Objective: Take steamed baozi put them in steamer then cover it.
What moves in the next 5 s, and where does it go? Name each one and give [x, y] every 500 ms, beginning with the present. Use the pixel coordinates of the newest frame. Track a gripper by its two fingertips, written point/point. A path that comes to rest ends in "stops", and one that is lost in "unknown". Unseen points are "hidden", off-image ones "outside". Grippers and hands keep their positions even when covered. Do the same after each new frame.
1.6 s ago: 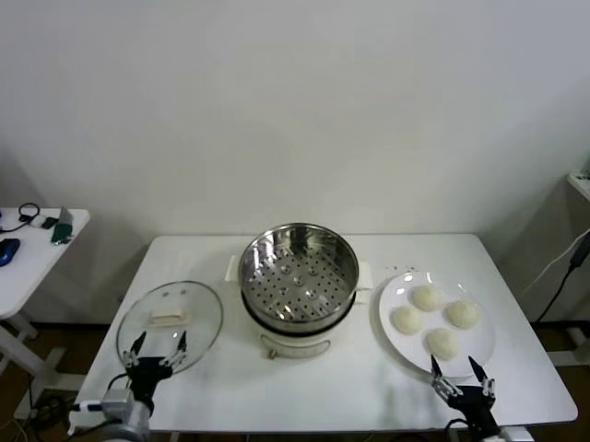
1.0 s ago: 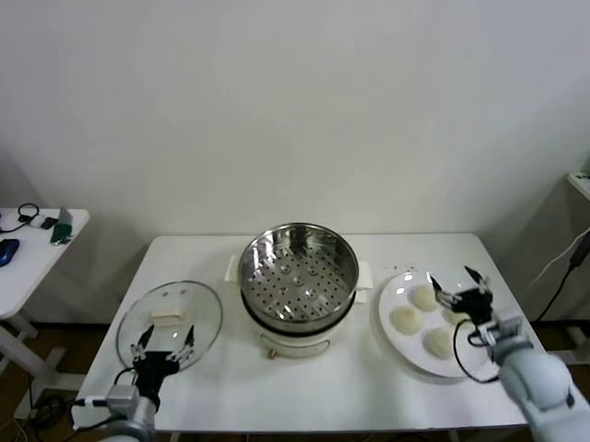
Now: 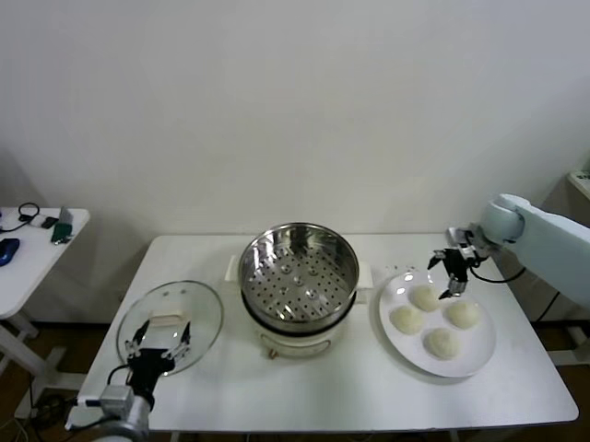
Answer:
white steamed baozi: [426, 297] [426, 297] [425, 297] [425, 292] [410, 263] [349, 217] [311, 240] [303, 252] [301, 253] stops
robot's right gripper: [431, 272]/[442, 301] [428, 277]/[437, 305] [423, 284]/[431, 311] [426, 285]/[433, 308] [396, 228]/[409, 251] [318, 219]/[344, 235] [295, 244]/[322, 252] [290, 252]/[315, 261] [288, 247]/[319, 260] [356, 206]/[380, 234] [420, 263]/[430, 297]

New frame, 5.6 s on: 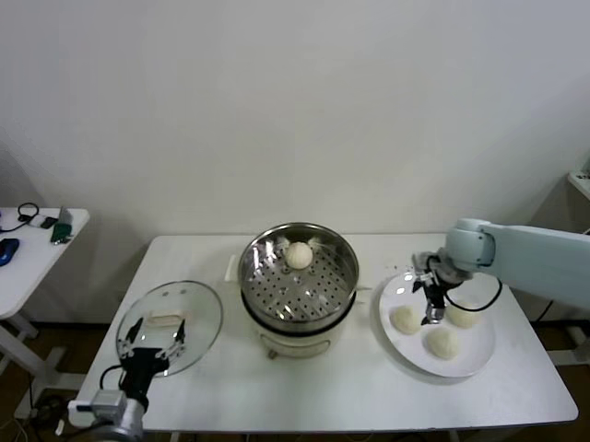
white steamed baozi: [407, 320] [407, 320] [397, 279] [388, 238] [343, 238] [285, 262] [274, 277] stops
robot's left gripper: [141, 321]/[181, 322] [141, 322]/[182, 323] [141, 321]/[181, 322] [144, 315]/[184, 317] [144, 313]/[185, 314] [141, 313]/[182, 315] [142, 312]/[183, 314] [143, 310]/[184, 312] [147, 309]/[188, 310] [144, 312]/[186, 314] [143, 315]/[185, 316]
robot's right gripper: [414, 296]/[421, 328] [408, 305]/[414, 335] [406, 302]/[411, 326] [400, 224]/[406, 249] [314, 225]/[322, 252] [280, 258]/[288, 283] [272, 265]/[279, 291] [300, 235]/[312, 267] [421, 258]/[436, 293] [446, 311]/[459, 347] [443, 324]/[453, 359]

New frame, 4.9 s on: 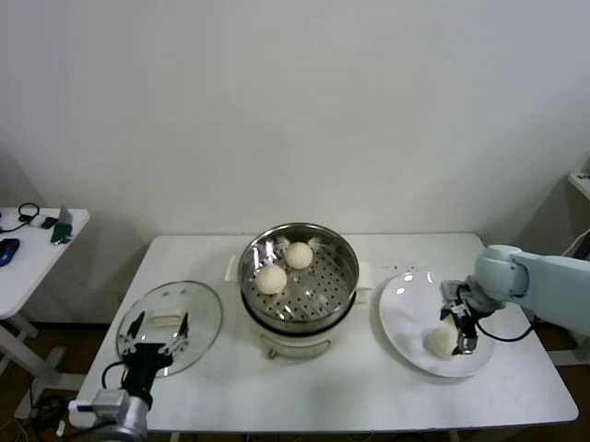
white steamed baozi: [442, 343] [442, 343] [437, 325] [407, 251] [330, 250] [305, 292] [297, 308] stops
robot's right gripper: [443, 323]/[454, 358] [441, 328]/[450, 358] [437, 316]/[446, 343] [386, 230]/[406, 254] [311, 252]/[341, 264] [293, 298]/[321, 305] [282, 304]/[316, 311] [320, 259]/[355, 277] [433, 251]/[455, 282] [469, 286]/[484, 318] [468, 296]/[480, 327]

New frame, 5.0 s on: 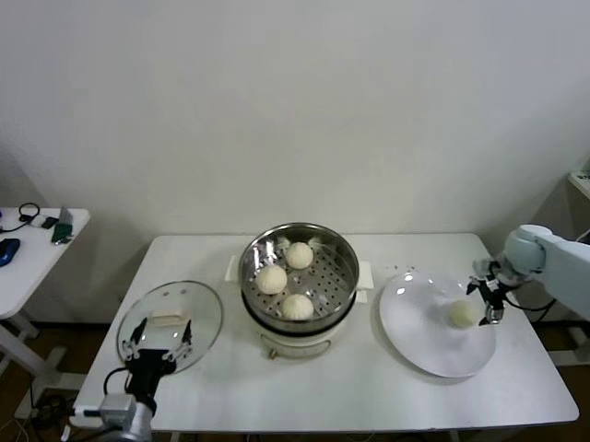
white steamed baozi: [463, 314] [462, 310] [451, 292] [393, 235] [333, 247] [330, 271] [328, 278] stops
robot's left gripper: [146, 321]/[188, 322] [145, 321]/[187, 322] [147, 318]/[189, 319] [146, 312]/[189, 314] [140, 313]/[182, 314] [141, 313]/[183, 313] [141, 310]/[183, 311] [143, 300]/[186, 302] [142, 288]/[186, 293] [139, 283]/[184, 291] [129, 286]/[173, 296]
robot's right gripper: [468, 296]/[480, 327] [460, 300]/[469, 327] [454, 282]/[462, 304] [378, 214]/[386, 238] [332, 242]/[342, 266] [330, 267]/[339, 291] [327, 255]/[339, 287] [321, 193]/[317, 226] [392, 158]/[366, 180] [461, 212]/[428, 223] [466, 302]/[432, 307]

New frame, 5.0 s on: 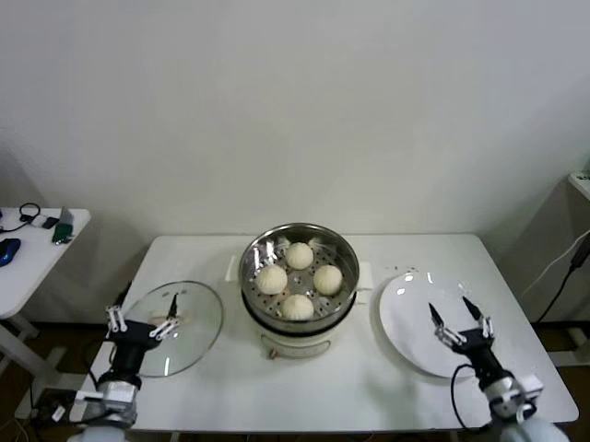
glass lid with white handle: [170, 328] [170, 328] [170, 328] [170, 328] [170, 328] [169, 325] [167, 317] [174, 295] [202, 266] [247, 263] [275, 268]
robot's left gripper: [129, 286]/[173, 296] [129, 300]/[158, 316] [145, 310]/[161, 328] [151, 301]/[162, 321] [152, 295]/[161, 316] [156, 299]/[160, 309] [157, 298]/[158, 299] [142, 273]/[143, 274] [168, 237]/[169, 239] [238, 236]/[239, 238] [285, 235]/[286, 237]
robot's right gripper: [466, 302]/[432, 307] [462, 336]/[426, 338] [461, 346]/[424, 346] [459, 349]/[422, 350] [460, 351]/[422, 351] [459, 351]/[421, 351] [463, 350]/[425, 350] [466, 352]/[427, 351] [467, 348]/[429, 346] [468, 343]/[429, 341] [470, 342]/[432, 339]

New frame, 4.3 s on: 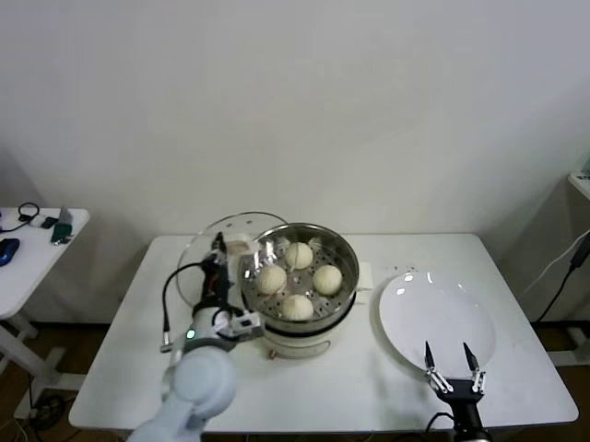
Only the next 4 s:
glass lid with white handle: [236, 262] [264, 266] [292, 271] [301, 273] stops
robot's left gripper: [212, 235]/[213, 238] [270, 234]/[271, 237] [295, 239]/[296, 242] [291, 244]/[291, 246] [289, 245]/[289, 247] [291, 241]/[292, 251] [279, 236]/[290, 262] [227, 243]/[259, 265] [175, 291]/[214, 299]

